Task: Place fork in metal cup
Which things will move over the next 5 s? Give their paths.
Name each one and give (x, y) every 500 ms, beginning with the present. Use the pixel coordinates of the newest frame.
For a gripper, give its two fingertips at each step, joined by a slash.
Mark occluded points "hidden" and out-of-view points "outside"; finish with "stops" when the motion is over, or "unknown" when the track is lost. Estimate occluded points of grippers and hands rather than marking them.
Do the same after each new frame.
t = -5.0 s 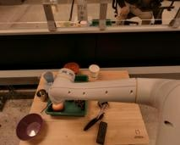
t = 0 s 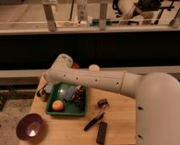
robot's right gripper: (49, 80)/(48, 79) (49, 81)/(48, 80) (51, 83)/(49, 81) (51, 82)/(50, 81) (50, 82)/(49, 81) (49, 81)/(47, 80) (47, 81)/(46, 80) (46, 82)/(45, 81) (47, 82)/(45, 81) (46, 82)/(44, 82) (44, 83)/(43, 83)

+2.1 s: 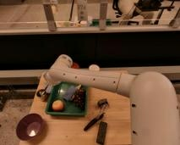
robot's right gripper: (50, 82)/(49, 81) (48, 81)/(47, 80) (47, 81)/(45, 80) (46, 82)/(45, 81) (47, 82)/(45, 81) (45, 82)/(44, 82) (44, 84)/(42, 83) (42, 86)/(39, 86) (47, 87)/(34, 85) (51, 87)/(32, 82) (51, 86)/(32, 81)

